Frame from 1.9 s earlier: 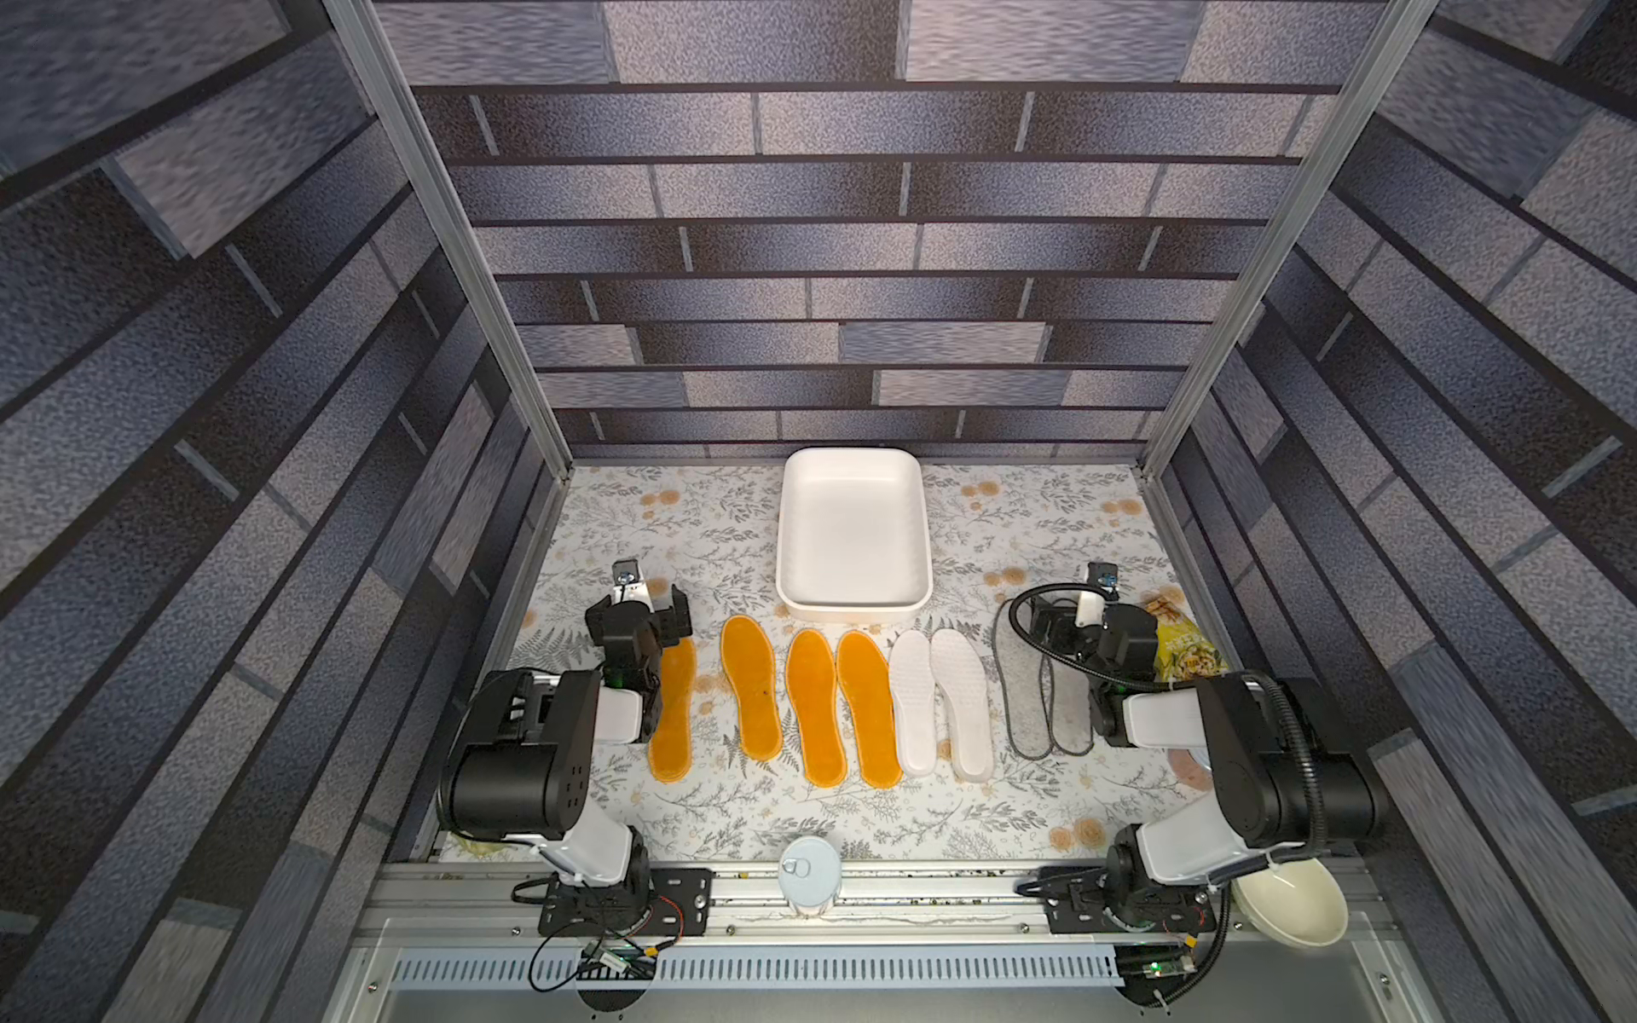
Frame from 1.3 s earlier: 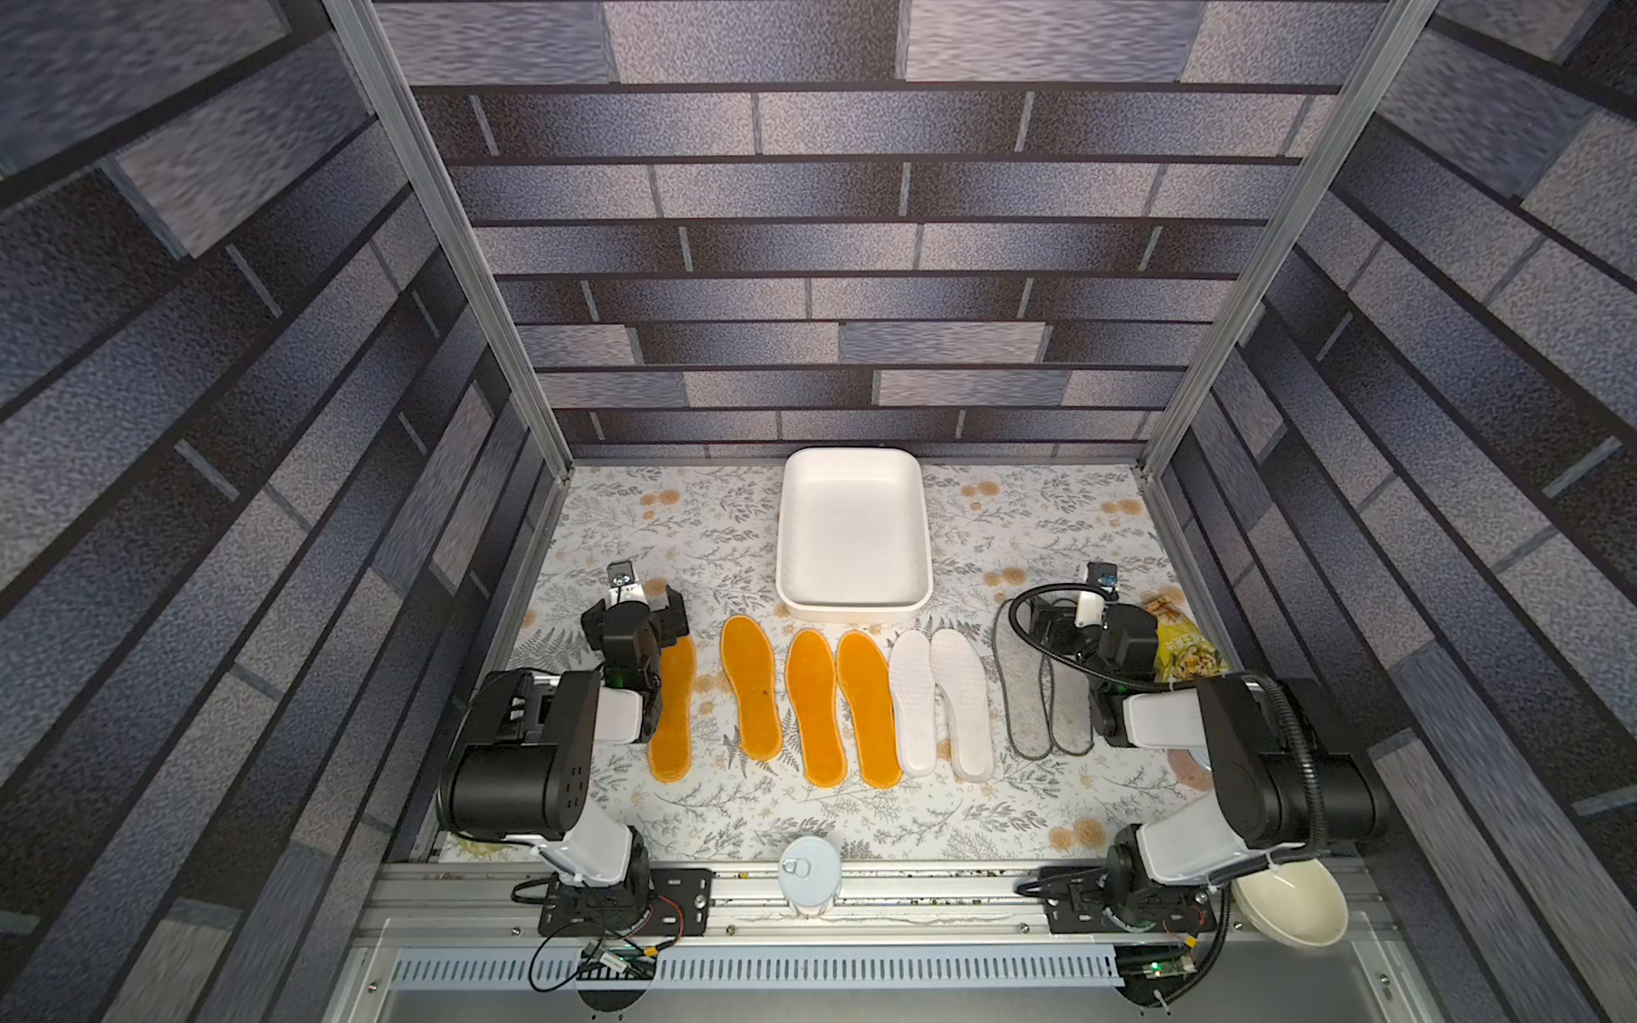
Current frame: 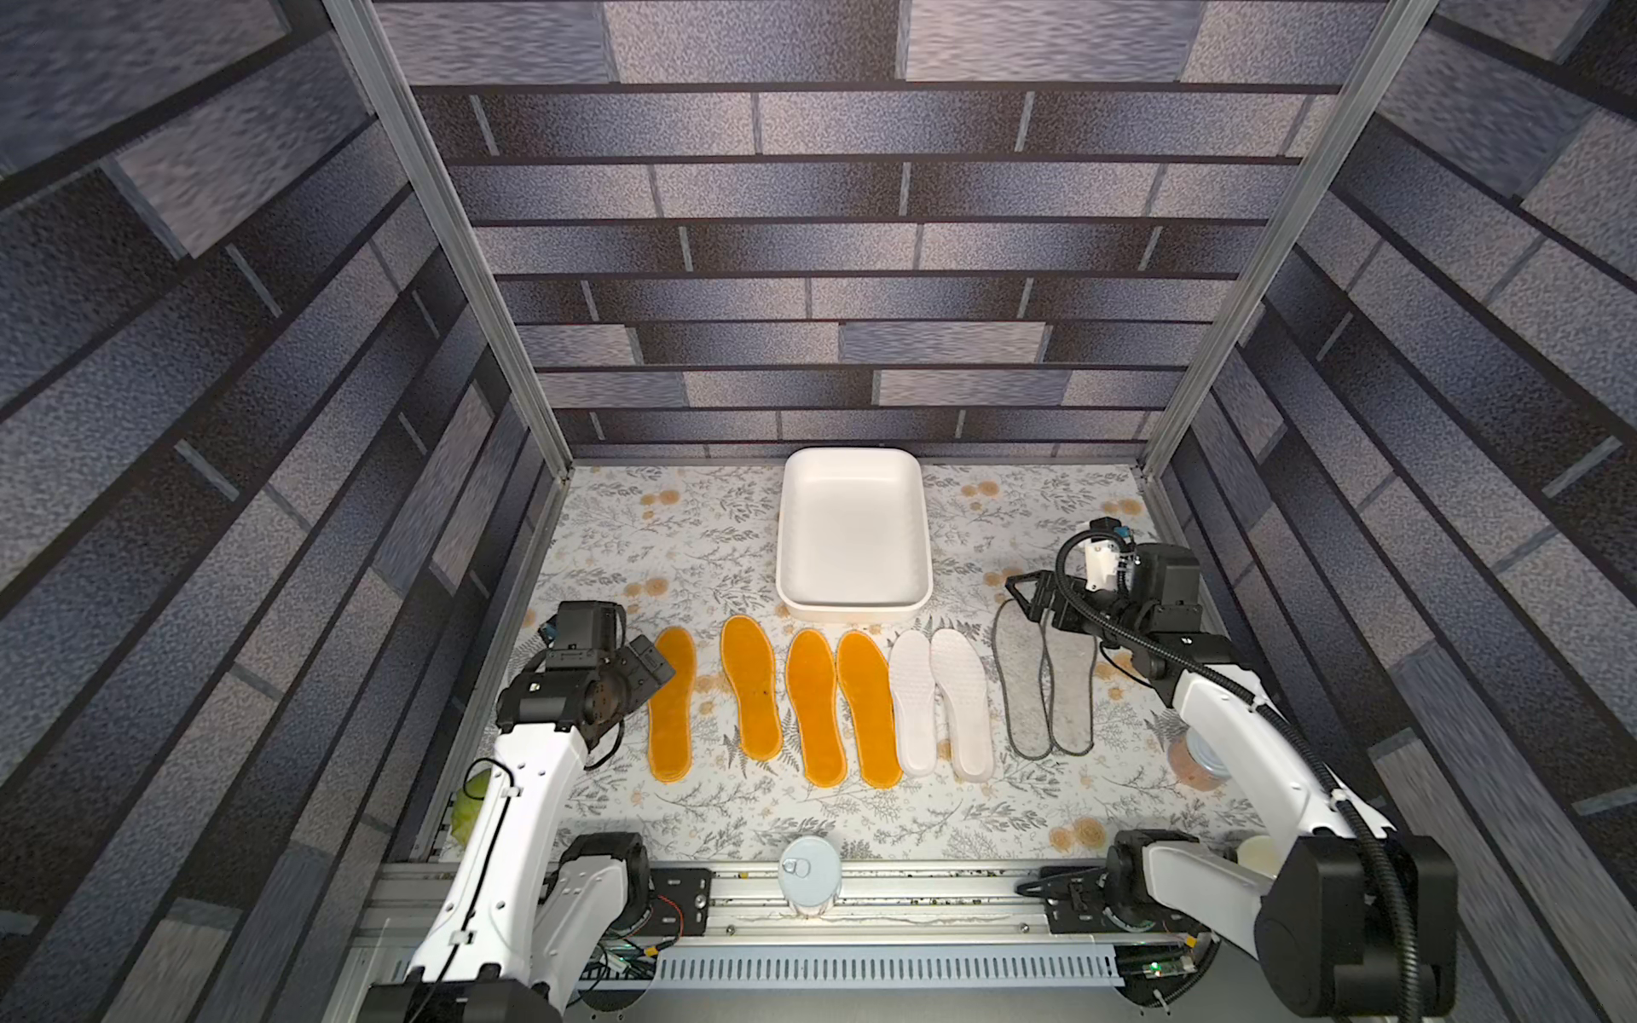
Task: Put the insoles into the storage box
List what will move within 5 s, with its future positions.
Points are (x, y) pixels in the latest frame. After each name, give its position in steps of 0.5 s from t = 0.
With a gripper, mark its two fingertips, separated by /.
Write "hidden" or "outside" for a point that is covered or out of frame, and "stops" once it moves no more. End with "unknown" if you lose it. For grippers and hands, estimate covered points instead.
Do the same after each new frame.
orange insole: (670, 703) (670, 703) (670, 703) (670, 703) (669, 703) (668, 703) (665, 696) (664, 669) (683, 613) stops
robot's left gripper: (602, 717)/(658, 667) (621, 735)/(683, 693) (648, 727)/(708, 693) (642, 680)/(707, 668) (646, 685)/(707, 704) (629, 701)/(685, 732) (617, 699)/(671, 734) (620, 664)/(673, 697) (650, 599)/(706, 620) (663, 620)/(723, 596) (664, 650)/(711, 608)

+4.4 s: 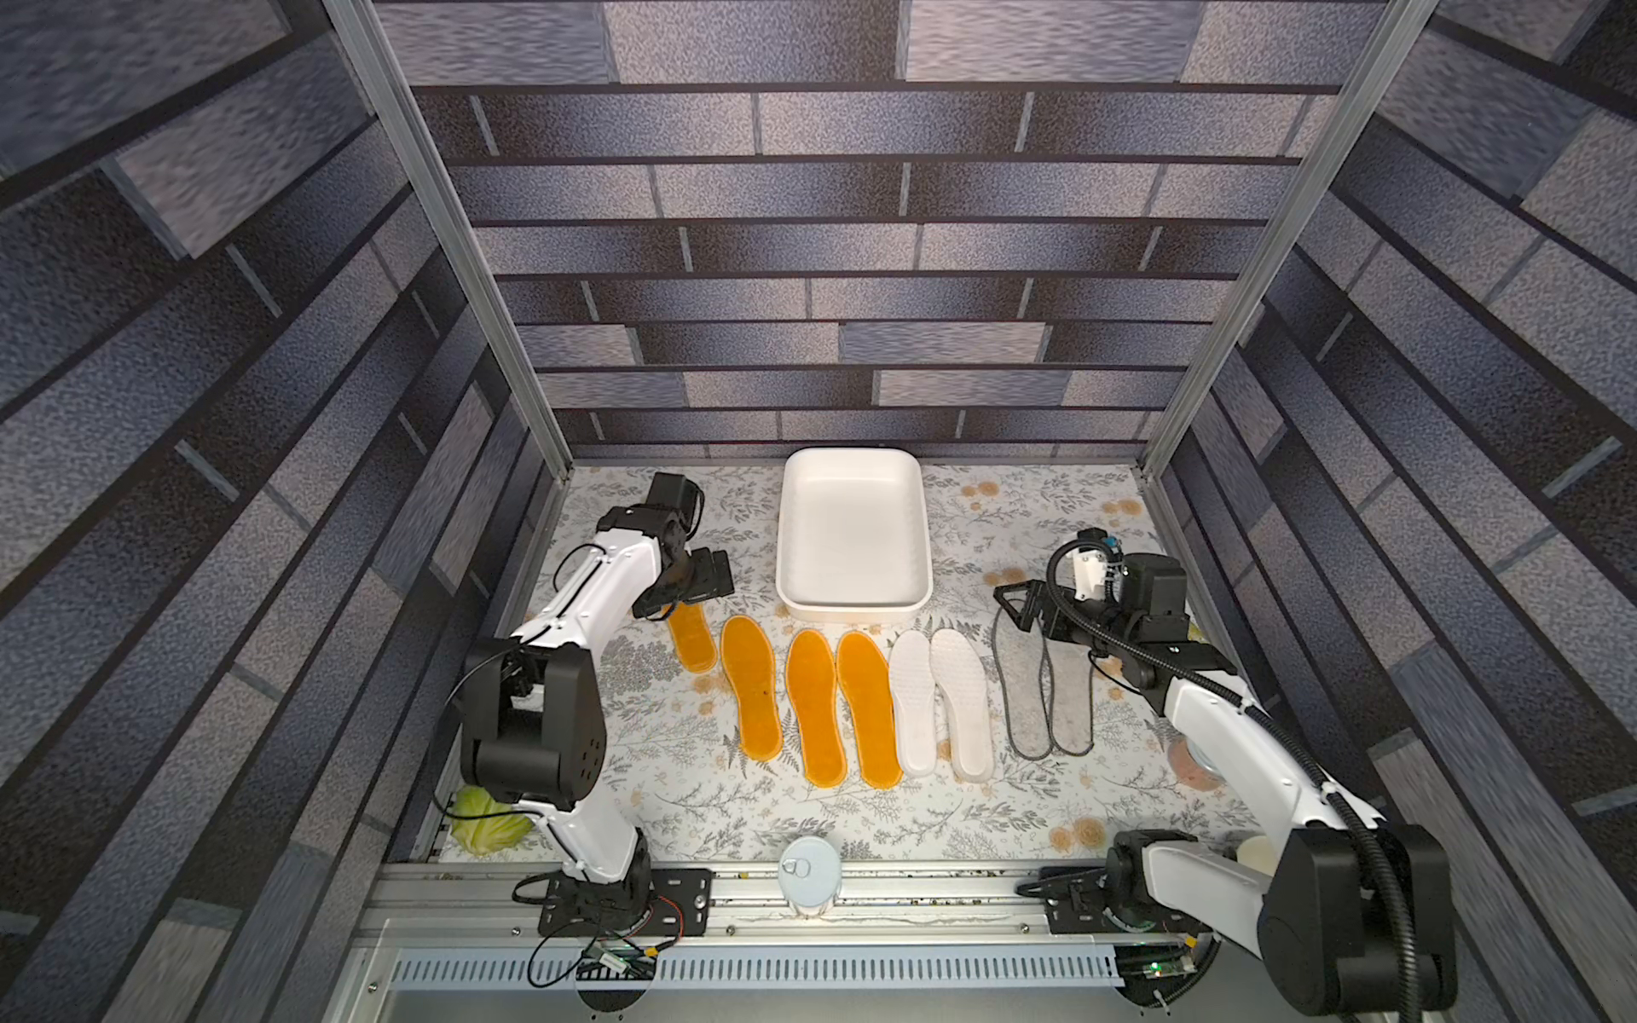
robot's left gripper: (663, 605)/(724, 590) (664, 654)/(712, 613) (667, 650)/(710, 608) (667, 641)/(710, 600) (670, 635)/(709, 596) (671, 633)/(707, 598) (665, 637)/(709, 611) (661, 654)/(709, 634) (669, 650)/(706, 635) stops
robot's right gripper: (995, 592)/(1037, 601) (994, 593)/(1035, 603) (994, 592)/(1034, 603) (980, 591)/(1017, 601) (949, 582)/(975, 586) (933, 586)/(958, 588) stops

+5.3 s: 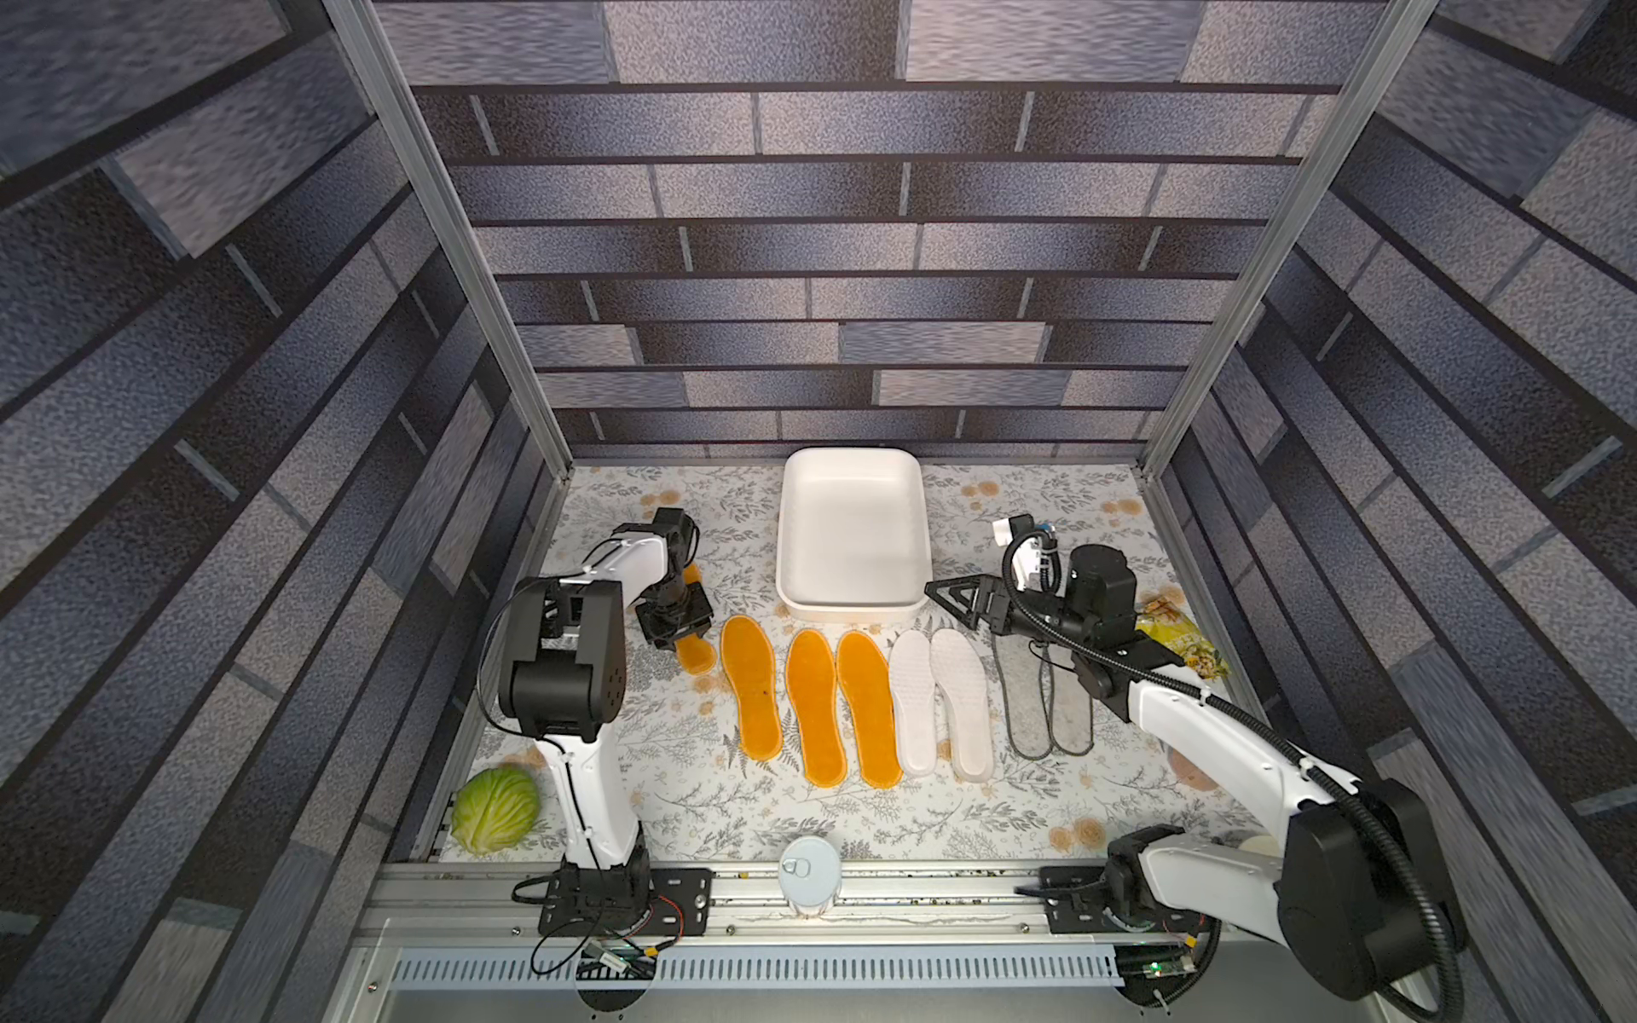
orange insole: (688, 616) (693, 610) (699, 603) (711, 599) (728, 597) (745, 594) (755, 597) (759, 603) (762, 609) stops
robot's left gripper: (676, 648)/(701, 637) (682, 640)/(707, 629) (683, 633)/(708, 620) (703, 610)/(729, 597) (732, 614)/(757, 602) (732, 608)/(758, 597) (726, 611)/(753, 600) (733, 623)/(759, 612) (741, 623)/(767, 612) (743, 625)/(769, 614) (714, 635)/(751, 615)
robot's right gripper: (924, 589)/(947, 591) (921, 591)/(944, 594) (911, 600)/(934, 605) (855, 617)/(876, 616) (799, 629)/(820, 629) (768, 622)/(788, 622) (749, 629)/(770, 630) (748, 632)/(770, 636) (753, 637)/(774, 642) (765, 644)/(768, 645) (771, 656)/(771, 656)

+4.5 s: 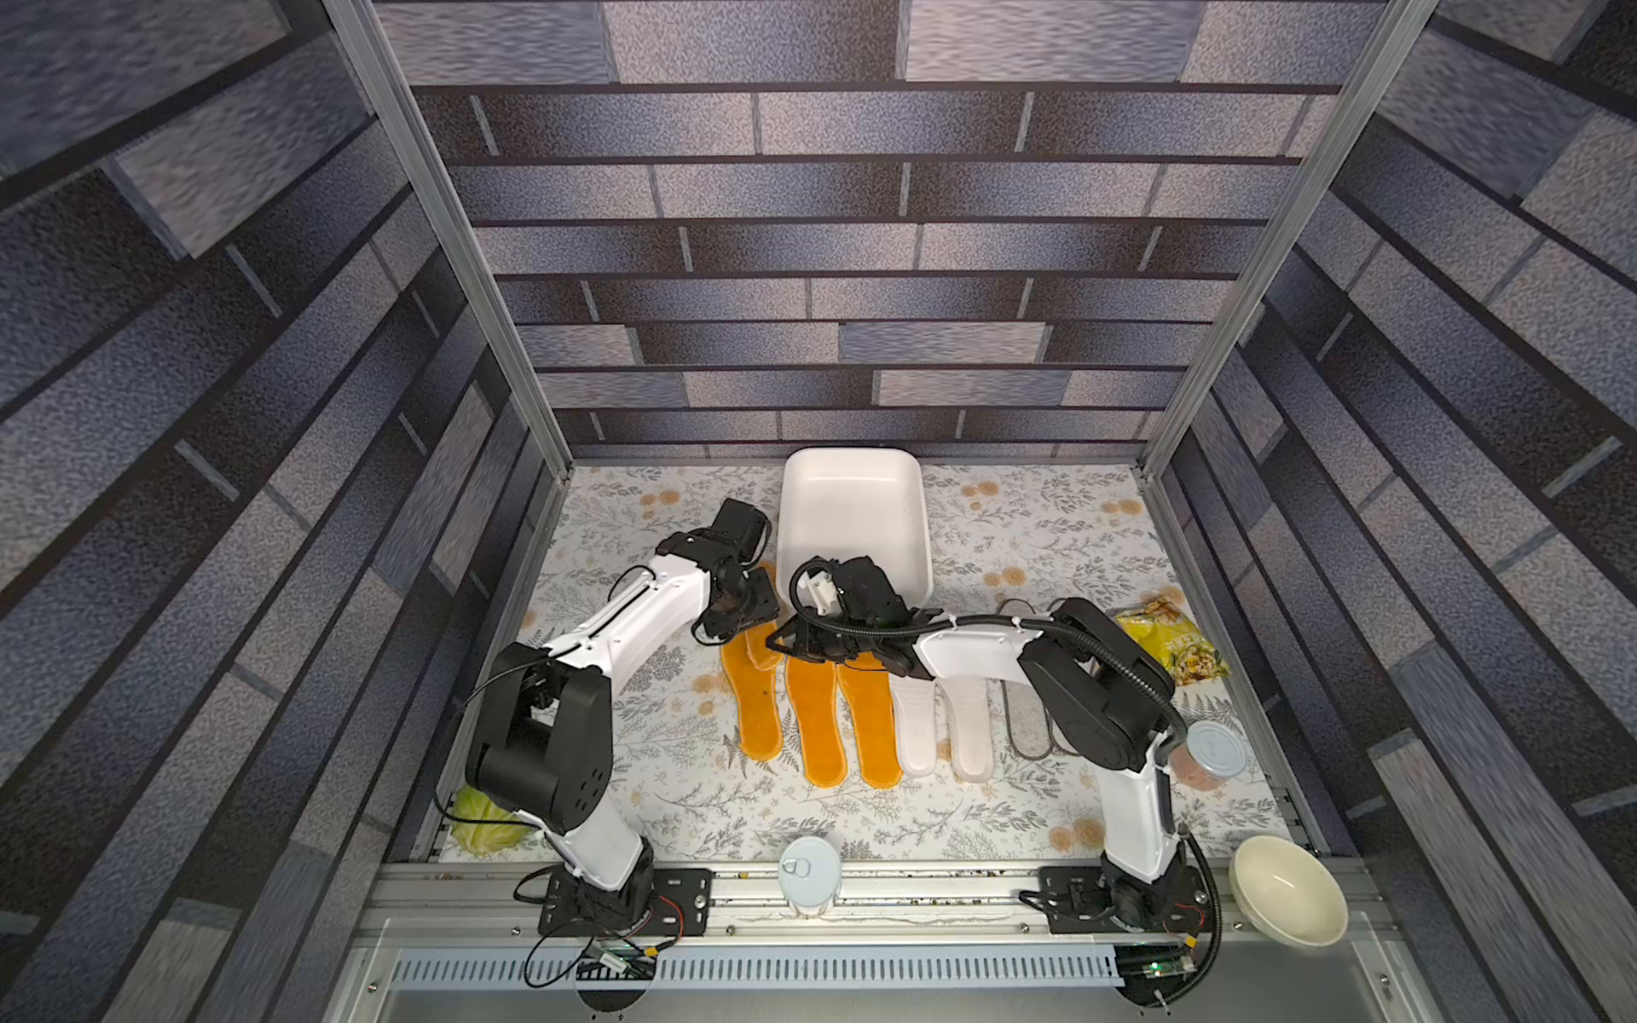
orange insole: (765, 611) (765, 619) (762, 632) (762, 616) (770, 535) (789, 517) (808, 520) (819, 542) (820, 547) (821, 547) (821, 532)
robot's left gripper: (743, 625)/(769, 614) (714, 635)/(751, 615) (664, 631)/(715, 591) (661, 641)/(711, 599) (666, 639)/(715, 596) stops
robot's right gripper: (764, 644)/(768, 645) (771, 655)/(771, 656) (766, 647)/(766, 647) (769, 626)/(769, 625) (778, 547)/(780, 546) (808, 510)/(809, 509) (811, 520)/(812, 520) (823, 560)/(824, 560) (835, 564)/(836, 564) (840, 577)/(842, 577) (836, 563)/(837, 563)

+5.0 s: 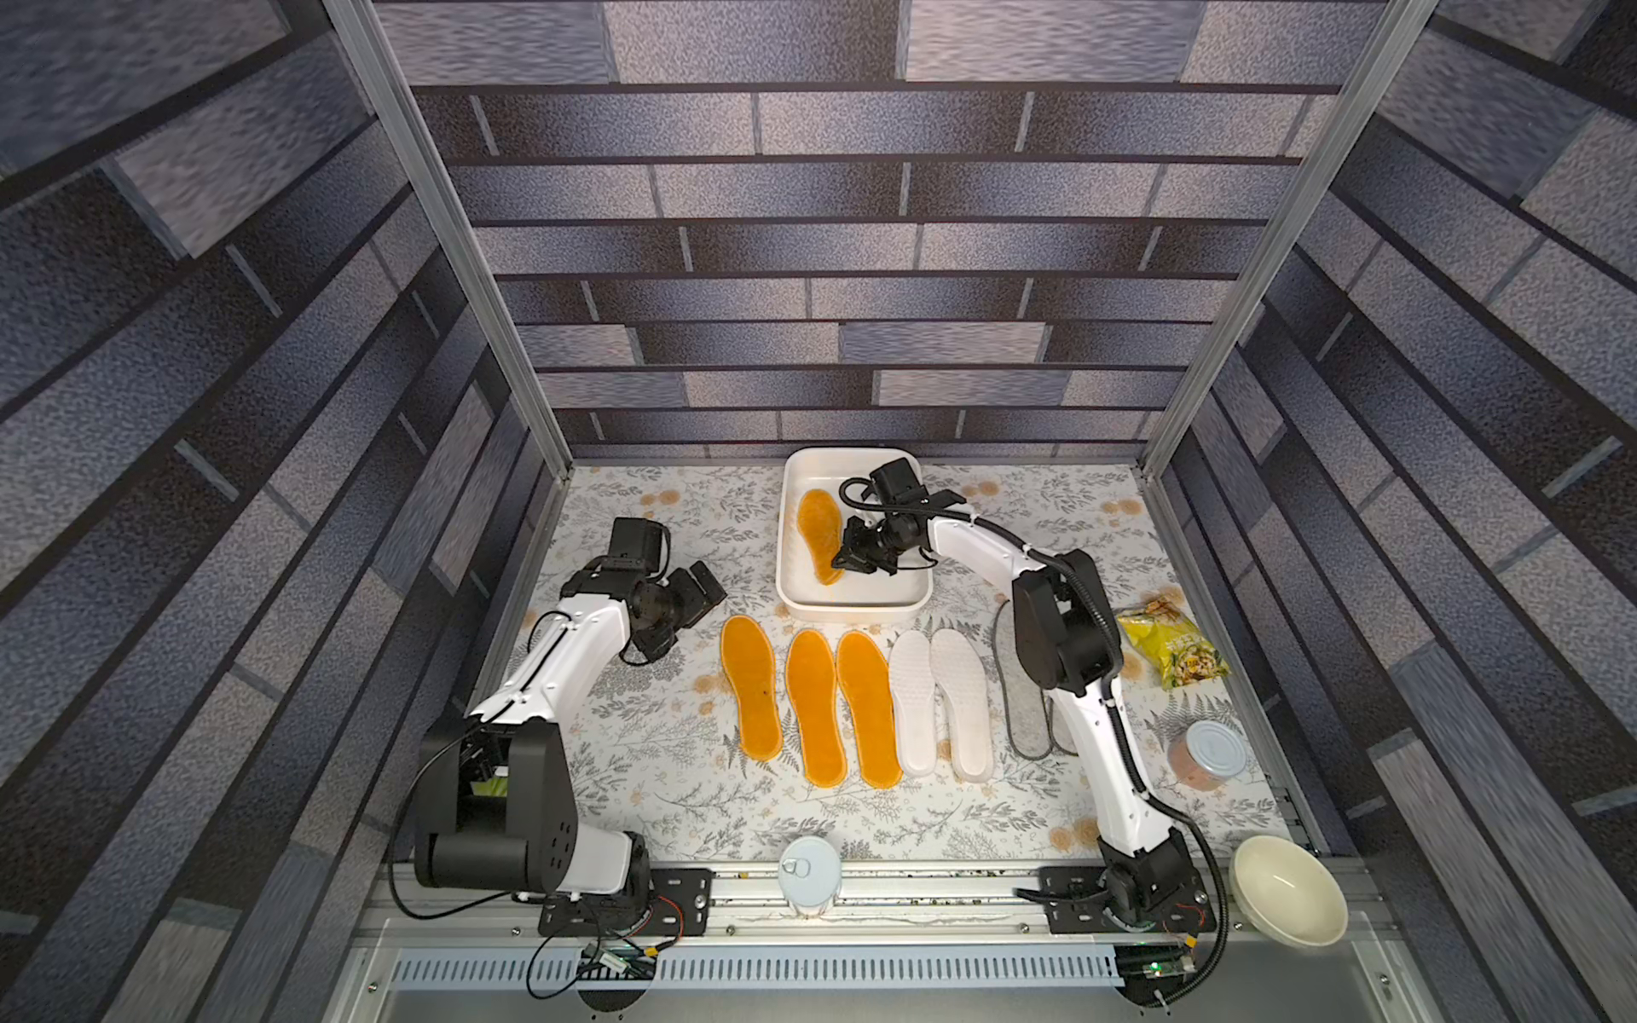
robot's left gripper: (676, 637)/(722, 594) (676, 637)/(722, 594) (676, 637)/(722, 594) (676, 637)/(722, 594) (676, 639)/(722, 596) (676, 639)/(722, 596) (676, 643)/(723, 600) (710, 671)/(756, 628) (712, 686)/(756, 642) (721, 700)/(766, 656) (719, 711)/(768, 671)
robot's right gripper: (836, 563)/(837, 563) (828, 545)/(829, 545) (821, 549)/(823, 550) (812, 559)/(813, 560) (809, 560)/(813, 563) (801, 554)/(824, 569) (802, 543)/(833, 559) (817, 499)/(852, 507) (847, 526)/(881, 531) (855, 550)/(888, 556) (859, 555)/(893, 562)

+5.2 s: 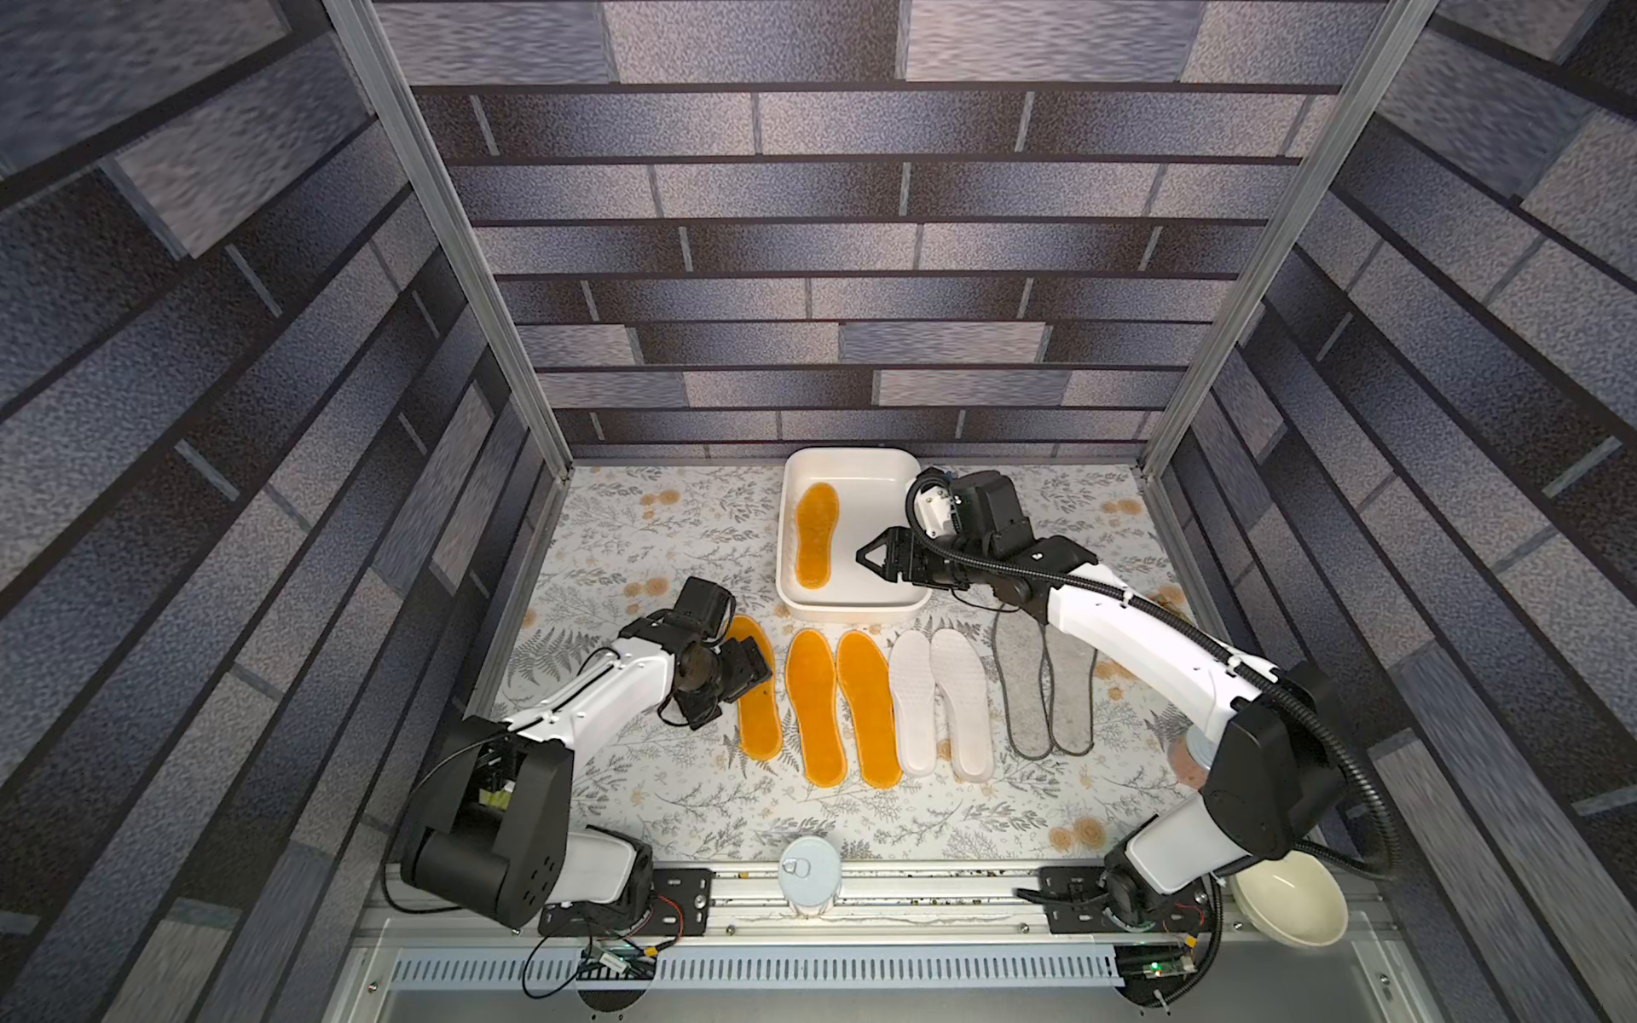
orange insole: (752, 685) (752, 685) (752, 685) (753, 684) (755, 681) (757, 678) (757, 666) (758, 617) (763, 560) (777, 558) (783, 558)
robot's left gripper: (721, 711)/(769, 676) (727, 706)/(773, 676) (723, 695)/(771, 673) (725, 695)/(769, 680) (733, 693)/(766, 683) (750, 684)/(765, 678) (764, 666)/(767, 665) (747, 619)/(751, 617) (766, 557)/(769, 555) (780, 558)/(783, 555) (786, 555)/(790, 552)
robot's right gripper: (859, 555)/(892, 562) (859, 559)/(893, 566) (857, 555)/(890, 563) (855, 555)/(888, 563) (855, 556)/(887, 564) (853, 557)/(885, 565) (848, 592)/(873, 598) (844, 615)/(865, 621) (809, 594)/(827, 600) (787, 576)/(803, 581) (784, 583)/(795, 587)

